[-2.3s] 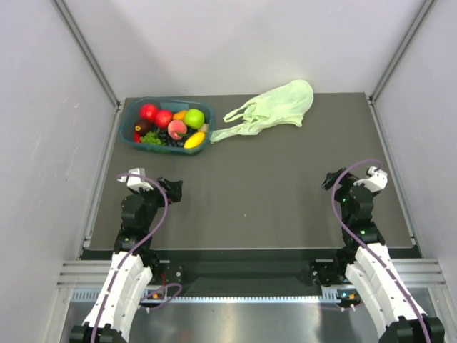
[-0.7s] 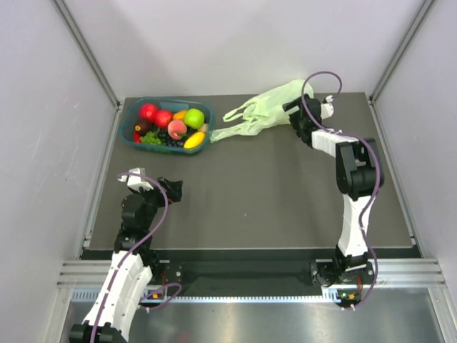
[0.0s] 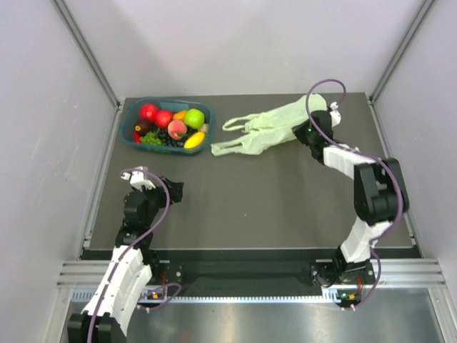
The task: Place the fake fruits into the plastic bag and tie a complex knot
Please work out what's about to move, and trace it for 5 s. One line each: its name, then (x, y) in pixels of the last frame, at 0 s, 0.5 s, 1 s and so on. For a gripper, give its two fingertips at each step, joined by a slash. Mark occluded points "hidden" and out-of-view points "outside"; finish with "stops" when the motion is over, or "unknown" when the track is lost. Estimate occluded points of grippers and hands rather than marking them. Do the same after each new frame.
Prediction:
light green plastic bag: (278, 125) (275, 155) (272, 185) (272, 186) (275, 184) (267, 179) (266, 178) (267, 169) (270, 156) (272, 156) (274, 156)
robot's left gripper: (165, 187)/(182, 183) (185, 156)/(203, 154) (227, 160)/(243, 162) (251, 165)/(260, 166) (250, 166)/(250, 166) (234, 160)/(234, 160) (234, 158)/(234, 158) (235, 156)/(235, 156) (247, 127)/(253, 128) (226, 127)/(243, 129) (194, 154)/(212, 152)
robot's right gripper: (294, 128)/(294, 128) (297, 149)/(297, 149) (289, 171)/(289, 171) (290, 172)/(290, 172) (299, 171)/(299, 171) (304, 166)/(317, 169) (298, 158)/(314, 163) (295, 161)/(295, 161) (303, 151)/(314, 154) (267, 158)/(281, 151) (252, 166)/(266, 155)

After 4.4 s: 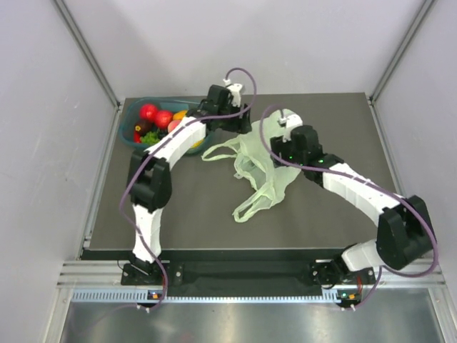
light green plastic bag: (272, 156) (274, 156) (275, 156) (270, 156) (273, 156) (275, 152) (276, 149) (282, 158) (287, 160) (285, 157) (284, 155)
robot's left gripper: (234, 126)/(250, 129) (195, 147)/(213, 144) (207, 175)/(222, 172) (222, 173)/(238, 171) (232, 167)/(247, 165) (244, 161)/(244, 161) (237, 155)/(237, 155) (236, 156)/(247, 156) (214, 139)/(232, 139) (177, 127)/(199, 124) (180, 120)/(201, 119)
robot's right gripper: (271, 156)/(285, 151) (252, 166)/(266, 155) (257, 160)/(257, 160) (256, 153)/(256, 153) (259, 151)/(259, 151) (262, 151)/(262, 151) (293, 141)/(293, 141) (288, 145)/(288, 145) (290, 139)/(290, 139) (288, 134)/(288, 134) (286, 134)/(286, 134)

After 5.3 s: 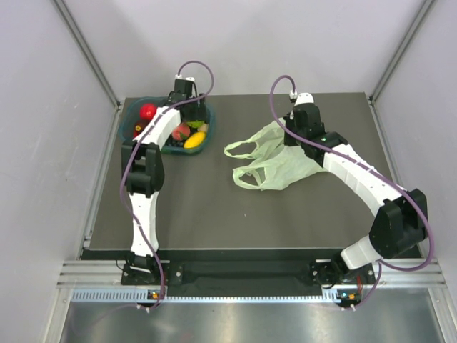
green apple: (195, 119) (196, 116) (254, 138) hidden hidden hidden hidden hidden hidden hidden hidden
pink peach: (181, 131) (183, 133) (183, 133) (183, 133) (183, 133) (183, 133) (183, 133) (183, 132) (186, 131) (219, 135) (255, 146)
orange fruit: hidden hidden (184, 118) (184, 118) (184, 118) hidden (184, 118) (184, 117) (187, 119) (187, 125) (186, 129)
robot's left gripper: (185, 120)/(202, 119) (186, 120)/(204, 117) (244, 139)/(260, 143) (268, 151)/(284, 154) (258, 149)/(278, 152) (197, 124)/(219, 121) (168, 136)/(190, 133) (172, 134)/(191, 132) (179, 133)/(193, 131) (204, 127)/(218, 126) (248, 146)/(261, 148)

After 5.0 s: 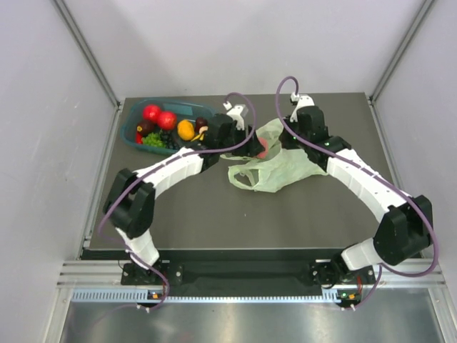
pink peach: (258, 148) (270, 152) stops
dark grape bunch: (171, 140) (171, 140) (171, 140) (171, 140) (171, 140) (171, 140) (172, 140) (175, 116) (213, 131) (252, 150) (269, 149)
robot's left gripper: (250, 147)/(263, 149) (266, 152)/(284, 153) (251, 141)/(272, 145) (179, 127)/(202, 122) (159, 140)/(176, 134) (164, 143)/(177, 138) (168, 139)/(172, 138) (171, 103)/(176, 101) (229, 123)/(233, 123) (255, 140)/(258, 142) (276, 147)/(279, 149)

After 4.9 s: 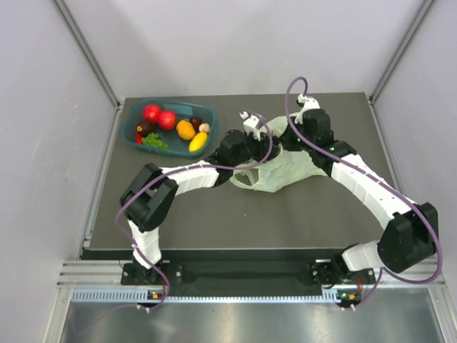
dark grape bunch: (269, 149) (268, 152) (276, 148) stops
orange fruit: (186, 129) (186, 129) (186, 129) (186, 129) (186, 129) (186, 129) (186, 129) (186, 129) (205, 129) (231, 129) (258, 139)
robot's left gripper: (275, 147)/(279, 148) (276, 149)/(280, 150) (282, 144)/(286, 145) (273, 148)/(290, 150) (253, 143)/(268, 144) (183, 125)/(204, 121) (176, 134)/(196, 128) (179, 136)/(192, 132) (175, 132)/(189, 126) (220, 131)/(234, 133) (254, 143)/(267, 149)
robot's right gripper: (280, 138)/(280, 138) (282, 137)/(282, 137) (284, 136)/(284, 136) (289, 134)/(289, 134) stops

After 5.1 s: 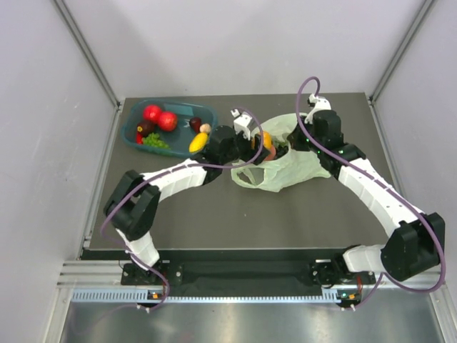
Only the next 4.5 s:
orange fruit: (262, 141) (278, 144) (281, 149) hidden hidden hidden hidden hidden hidden hidden
yellow mango: (199, 141) (199, 141) (199, 141) (199, 141) (199, 141) (198, 141) (197, 141) (200, 135) (215, 124) (261, 141)
robot's left gripper: (257, 145)/(270, 152) (280, 150)/(292, 155) (276, 153)/(295, 160) (255, 147)/(276, 154) (200, 126)/(221, 126) (185, 136)/(204, 136) (192, 143)/(203, 143) (190, 144)/(202, 144) (206, 128)/(218, 130) (255, 146)/(266, 154)

